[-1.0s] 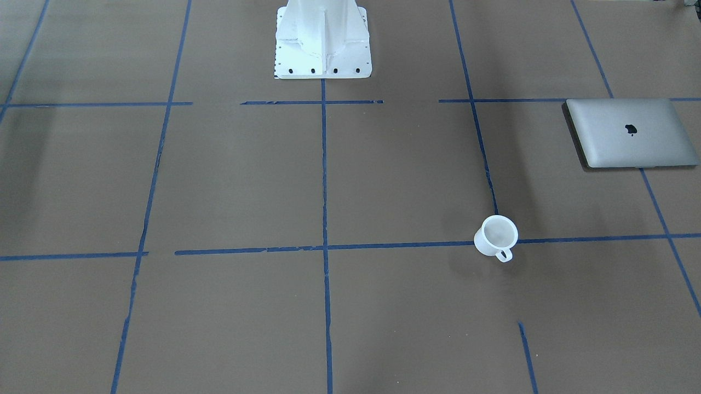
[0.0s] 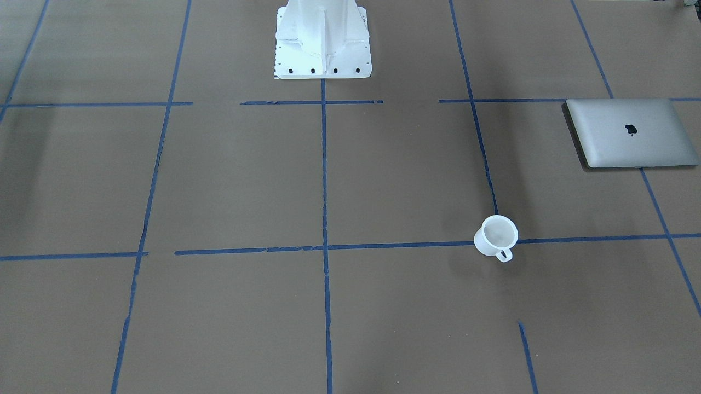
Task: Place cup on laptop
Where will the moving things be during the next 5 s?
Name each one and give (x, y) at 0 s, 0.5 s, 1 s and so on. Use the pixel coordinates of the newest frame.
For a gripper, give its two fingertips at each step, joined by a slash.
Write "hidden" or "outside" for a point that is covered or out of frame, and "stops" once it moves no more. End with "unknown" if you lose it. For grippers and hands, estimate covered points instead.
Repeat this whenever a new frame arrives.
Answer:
white cup: (496, 236) (496, 236) (496, 236) (496, 236) (496, 236) (496, 236) (518, 220) (581, 177) (639, 135) (654, 106) (650, 110)
robot's left gripper: outside outside/(688, 178) (617, 242)/(576, 244) (547, 264)/(509, 270) (518, 254)/(484, 261) (498, 256)/(493, 257) (522, 263)/(515, 265) (595, 227)/(588, 227) (645, 158)/(639, 157) (659, 128)/(652, 128) (664, 138)/(658, 139)

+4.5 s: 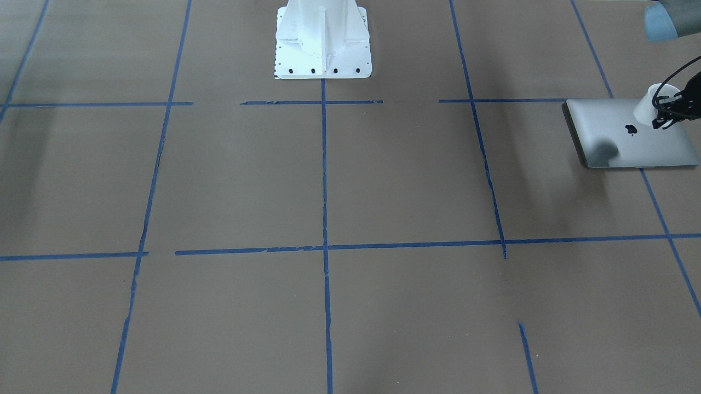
white cup: (655, 105) (650, 110) (645, 115) (640, 120) stops
robot's left gripper: (659, 128)/(653, 128) (664, 139)/(658, 139) (647, 138)/(641, 138) (642, 139)/(637, 139) (645, 142)/(633, 141) (660, 140)/(627, 136) outside/(690, 116) outside stops

